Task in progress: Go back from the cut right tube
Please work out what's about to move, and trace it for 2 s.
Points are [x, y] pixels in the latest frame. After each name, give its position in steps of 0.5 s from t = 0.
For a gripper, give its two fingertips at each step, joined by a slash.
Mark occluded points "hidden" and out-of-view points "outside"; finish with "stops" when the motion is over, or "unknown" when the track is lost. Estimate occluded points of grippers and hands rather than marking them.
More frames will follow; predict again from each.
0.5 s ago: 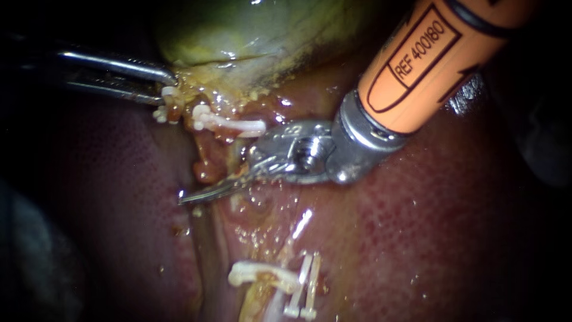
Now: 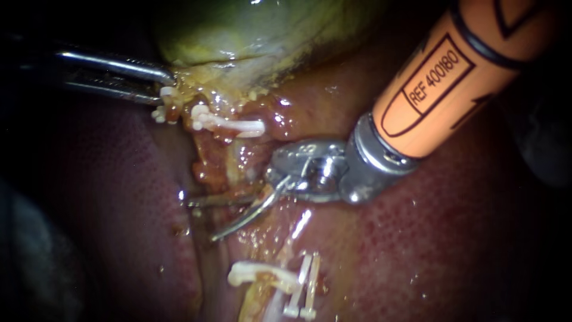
right gripper: [185, 204]/[212, 240] [217, 209]/[235, 262] [294, 188]/[309, 252] [350, 170]/[355, 237] [360, 163]/[359, 228]

